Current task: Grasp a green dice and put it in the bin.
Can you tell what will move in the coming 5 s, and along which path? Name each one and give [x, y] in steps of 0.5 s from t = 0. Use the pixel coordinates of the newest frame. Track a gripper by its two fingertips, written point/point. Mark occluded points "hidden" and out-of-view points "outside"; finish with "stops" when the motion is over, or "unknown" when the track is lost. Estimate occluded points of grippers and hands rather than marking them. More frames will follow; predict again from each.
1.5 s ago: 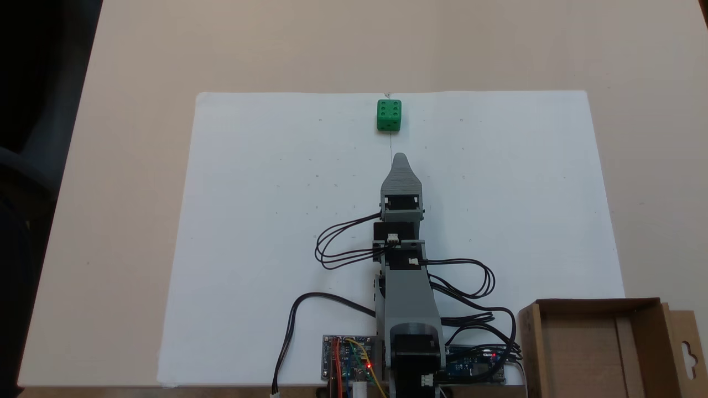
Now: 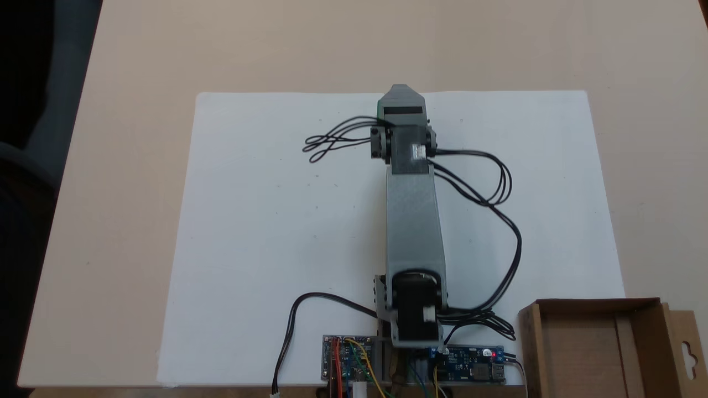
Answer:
gripper: [395, 41]/[393, 83] [385, 16]/[389, 58] [377, 24]/[384, 64] [375, 40]/[384, 77] [372, 44]/[381, 80] [372, 46]/[381, 80] [368, 52]/[377, 85] [371, 54]/[379, 87] [378, 59]/[384, 91] [381, 70]/[385, 92] [391, 71]/[393, 88]

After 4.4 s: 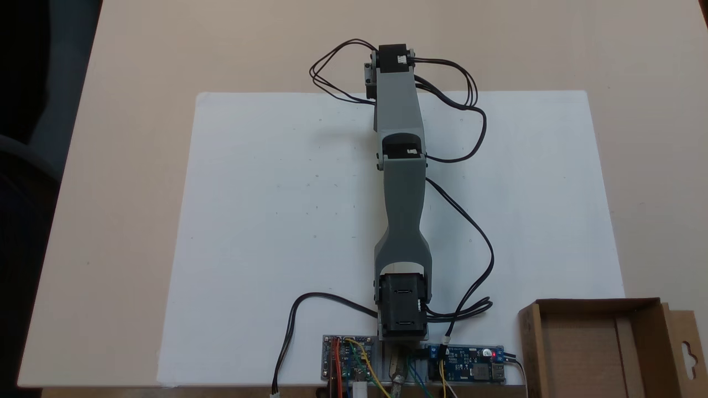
gripper: [380, 67]/[385, 92] [382, 75]/[385, 92] [481, 22]/[477, 44] [643, 106]/[623, 125] outside/[699, 286] [702, 351]/[672, 339] outside/[672, 337] [699, 61]/[655, 103] outside/[471, 17] [418, 10]/[418, 50] [419, 43]/[417, 74]

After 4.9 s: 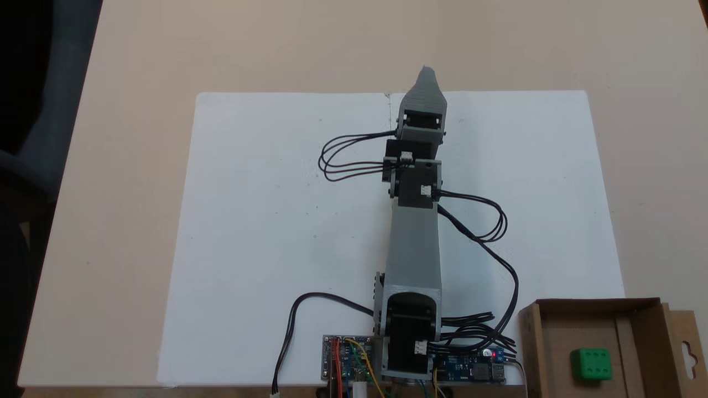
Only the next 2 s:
gripper: [421, 34]/[419, 66] [401, 99]/[395, 121] [405, 126]/[398, 135] [411, 139]/[403, 135] [411, 140]/[403, 135]

